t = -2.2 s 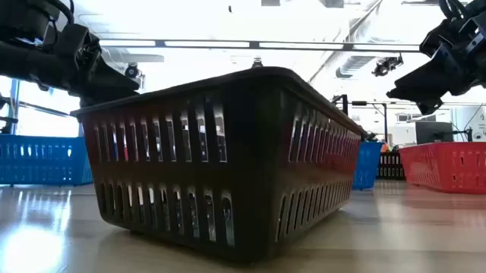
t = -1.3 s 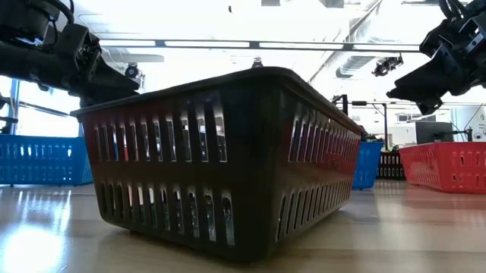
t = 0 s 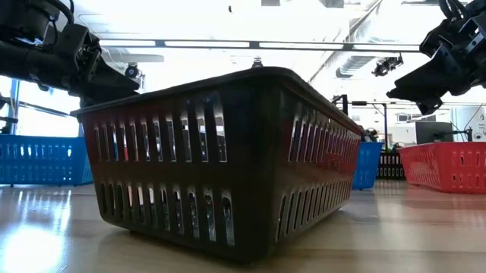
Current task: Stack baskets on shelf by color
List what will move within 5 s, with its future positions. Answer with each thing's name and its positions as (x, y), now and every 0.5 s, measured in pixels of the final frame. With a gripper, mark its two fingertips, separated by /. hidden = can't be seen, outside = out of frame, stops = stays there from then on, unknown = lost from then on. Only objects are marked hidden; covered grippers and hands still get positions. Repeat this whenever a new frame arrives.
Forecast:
blue plastic basket: (47, 160) (47, 160) (47, 160) (47, 160) (47, 160) (47, 160) (47, 160) (47, 160) (47, 160) (62, 142) (121, 79)
robot's left gripper: (140, 96)/(140, 89) (140, 96)/(140, 88) (146, 62)/(145, 50) (140, 25)/(138, 12) (123, 21)/(120, 4) (81, 61)/(76, 46) (61, 106)/(53, 97) (52, 138)/(44, 133) (40, 161)/(34, 161) (53, 138)/(53, 137) (125, 54)/(125, 54)

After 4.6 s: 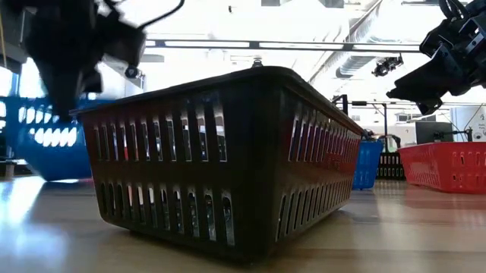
blue plastic basket: (65, 137) (134, 64) (186, 42) (199, 55) (194, 78) (190, 88) (188, 92) (188, 94) stops
robot's left gripper: (69, 120)/(69, 120) (141, 44)/(141, 44) (195, 30)/(195, 30) (201, 48)/(201, 48) (193, 80)/(193, 80) (190, 84)/(190, 84) (186, 89)/(186, 89) (188, 89)/(187, 89) (191, 89)/(190, 88) (195, 71)/(194, 70) (205, 47)/(206, 44)

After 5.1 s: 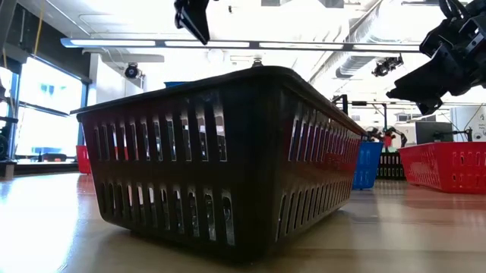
black plastic basket: (395, 165) (395, 165) (395, 165) (395, 165) (395, 165) (395, 165) (395, 165) (395, 165) (396, 165) (397, 159) (400, 126)
robot's left gripper: (206, 43)/(208, 39) (212, 26)/(213, 17) (217, 40)/(219, 30) (217, 44)/(219, 33) (208, 41)/(210, 31) (208, 45)/(211, 38) (208, 48)/(211, 44) (208, 51)/(210, 48) stops
robot's right gripper: (394, 88)/(389, 96) (391, 87)/(387, 97) (379, 52)/(377, 63) (389, 64)/(389, 71) (398, 92)/(398, 95) (397, 114)/(396, 115) (396, 134)/(396, 132) (394, 154)/(395, 149) (403, 168)/(404, 164) (410, 166)/(410, 166) (406, 135)/(406, 135)

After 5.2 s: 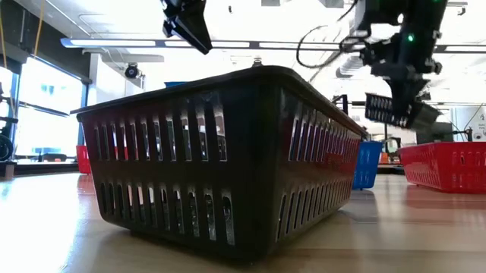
black plastic basket: (401, 112) (374, 72) (332, 47) (314, 70) (312, 80) (310, 90) (309, 95) stops
robot's left gripper: (207, 53)/(210, 50) (206, 53)/(210, 49) (195, 58)/(200, 52) (181, 56)/(185, 49) stops
robot's right gripper: (396, 114)/(396, 114) (371, 75)/(371, 75) (331, 52)/(331, 52) (318, 77)/(318, 77) (319, 96)/(319, 96) (319, 97)/(319, 97) (321, 100)/(321, 100) (320, 100)/(320, 100) (320, 100)/(319, 99) (317, 99)/(316, 97) (317, 83)/(316, 81)

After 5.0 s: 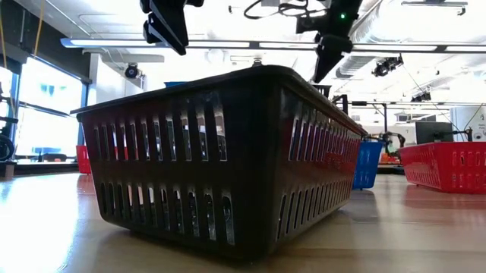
red plastic basket: (106, 159) (106, 159) (106, 159) (106, 159) (106, 159) (106, 159) (106, 159) (106, 159) (106, 159) (101, 158) (93, 157)
robot's left gripper: (183, 54)/(186, 47) (169, 51)/(168, 44) (131, 36)/(129, 30) (92, 55)/(89, 49) (94, 83)/(86, 81) (109, 102)/(103, 104) (118, 117)/(109, 123) (117, 134)/(108, 142) (112, 145)/(103, 154) (100, 157)/(96, 160) (89, 154)/(89, 155)
robot's right gripper: (317, 83)/(316, 81) (316, 64)/(317, 64) (308, 41)/(310, 42) (306, 40)/(309, 40) (307, 40)/(310, 40) (310, 45)/(312, 43) (311, 49)/(313, 47) stops

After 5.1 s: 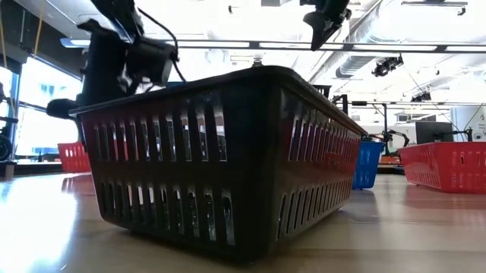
red plastic basket: (91, 156) (89, 128) (118, 76) (158, 63) (197, 51) (230, 43) (236, 55) (242, 67) (246, 74) stops
robot's left gripper: (89, 150)/(89, 150) (94, 119)/(94, 119) (117, 68)/(117, 68) (163, 11)/(163, 11) (210, 8)/(210, 8) (230, 40)/(230, 40) (238, 64)/(238, 64) (239, 72)/(239, 72) (241, 71)/(241, 71) (243, 70)/(243, 70) (242, 76)/(242, 76)
robot's right gripper: (312, 51)/(315, 49) (316, 53)/(320, 52) (317, 53)/(321, 52) (316, 54)/(321, 53) (321, 57)/(326, 56) (327, 59)/(332, 58) stops

